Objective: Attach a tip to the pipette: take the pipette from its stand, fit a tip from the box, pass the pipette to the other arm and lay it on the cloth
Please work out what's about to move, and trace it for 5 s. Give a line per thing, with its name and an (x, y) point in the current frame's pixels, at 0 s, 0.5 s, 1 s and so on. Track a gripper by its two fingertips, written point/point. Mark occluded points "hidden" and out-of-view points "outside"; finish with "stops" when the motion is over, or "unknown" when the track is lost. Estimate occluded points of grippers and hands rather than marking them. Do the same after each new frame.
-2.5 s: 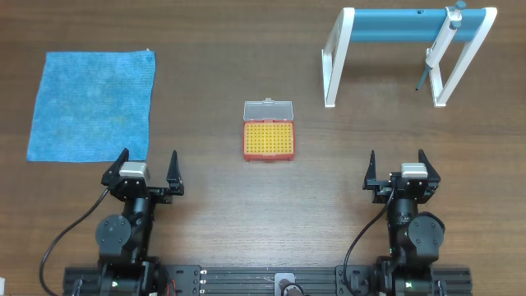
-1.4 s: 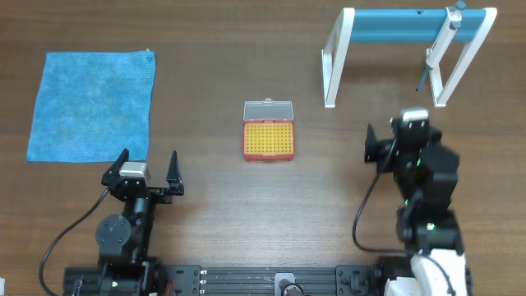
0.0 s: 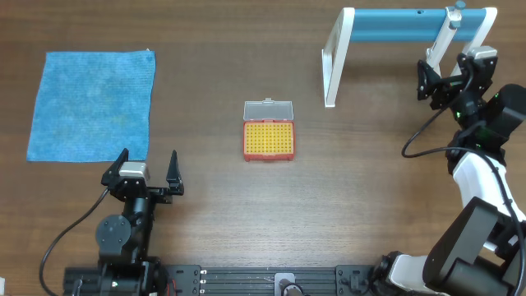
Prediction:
white and blue pipette: (443, 39) (443, 39) (443, 39) (444, 39) (445, 39) (444, 39) (459, 35) (375, 44) (315, 59) (290, 84) (264, 109)
robot's right gripper: (422, 59)/(459, 54) (422, 54)/(460, 52) (423, 44)/(452, 42) (429, 44)/(446, 43) (432, 44)/(441, 43) (432, 44)/(438, 43) (448, 34)/(455, 33) (406, 28)/(412, 25) (276, 93)/(279, 87) (254, 116)/(256, 110) (255, 115)/(257, 110)

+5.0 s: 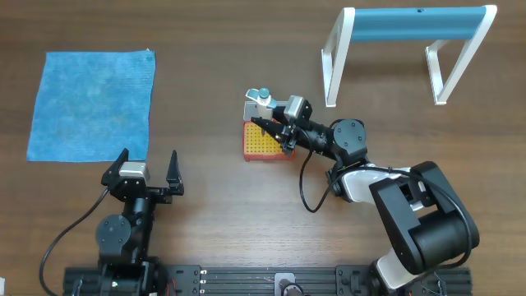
white and blue pipette: (264, 109) (264, 107) (263, 108) (262, 109) (261, 109) (261, 108) (262, 107) (259, 106) (251, 105) (243, 105) (239, 111)
yellow pipette tip: (263, 136) (263, 136) (263, 136) (263, 136) (263, 136) (264, 136) (264, 136) (262, 139) (257, 148) (251, 157) (250, 168)
robot's left gripper: (128, 146)/(173, 148) (128, 146)/(173, 148) (128, 146)/(173, 148) (128, 146)/(173, 148) (128, 146)/(173, 148) (128, 146)/(173, 148) (128, 146)/(173, 148) (128, 146)/(173, 148) (128, 146)/(173, 148) (127, 145)/(172, 147) (180, 148)/(190, 162)
robot's right gripper: (255, 115)/(257, 110) (257, 112)/(259, 107) (253, 114)/(256, 109) (253, 115)/(256, 110) (253, 116)/(256, 111) (253, 115)/(256, 110) (253, 115)/(256, 110) (255, 105)/(258, 99) (236, 94)/(239, 88) (231, 120)/(233, 114) (229, 132)/(230, 126)

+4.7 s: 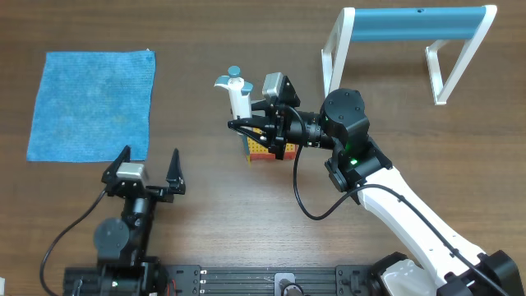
white and blue pipette: (240, 104) (238, 115) (237, 126) (237, 126) (237, 125) (237, 125) (225, 118) (185, 103) (138, 100) (103, 104) (90, 96)
yellow pipette tip: (249, 160) (250, 173) (251, 186) (250, 187) (248, 188) (248, 189) (240, 186) (217, 170) (174, 169) (115, 179) (90, 160)
robot's left gripper: (131, 142)/(175, 147) (186, 151)/(190, 168) (209, 105)/(220, 127) (238, 98)/(235, 130) (246, 100)/(245, 120) (249, 104)/(249, 111) (245, 101)/(245, 108) (173, 66)/(175, 71) (139, 90)/(144, 88) (99, 71)/(107, 69) (90, 76)/(98, 75)
robot's right gripper: (231, 120)/(233, 115) (229, 137)/(230, 131) (229, 143)/(230, 138) (229, 143)/(230, 138) (229, 142)/(230, 137) (229, 141)/(229, 136) (235, 139)/(239, 114) (289, 95)/(299, 74) (362, 62)/(410, 57) (406, 163)/(457, 164) (385, 152)/(426, 156)

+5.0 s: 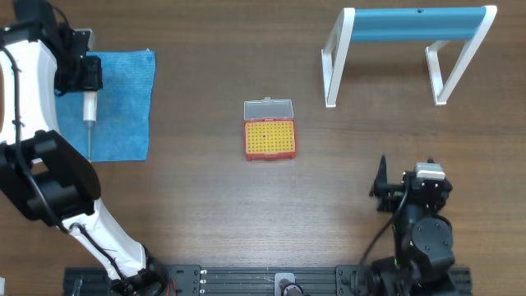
white and blue pipette: (90, 96) (96, 90) (116, 89) (117, 89) (122, 89) (127, 89) stops
yellow pipette tip: (90, 160) (100, 155) (116, 148) (117, 149) (119, 147) (121, 145) stops
robot's left gripper: (90, 76)/(98, 75) (95, 67)/(102, 67) (115, 63)/(122, 63) (116, 65)/(123, 64) (111, 60)/(124, 59) (102, 62)/(137, 58) (13, 36)/(78, 36) (21, 171)/(100, 171) (46, 115)/(120, 122) (109, 138)/(157, 139) (125, 147)/(168, 146)
robot's right gripper: (385, 152)/(426, 156) (363, 147)/(402, 147) (357, 152)/(394, 150) (357, 152)/(394, 150) (358, 150)/(396, 148) (358, 149)/(396, 147) (355, 155)/(391, 153) stops

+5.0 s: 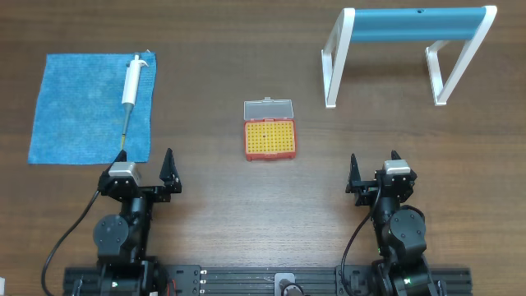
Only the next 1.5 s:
robot's right gripper: (355, 155)/(391, 153) (356, 155)/(393, 153) (387, 150)/(425, 154) (383, 150)/(420, 153)

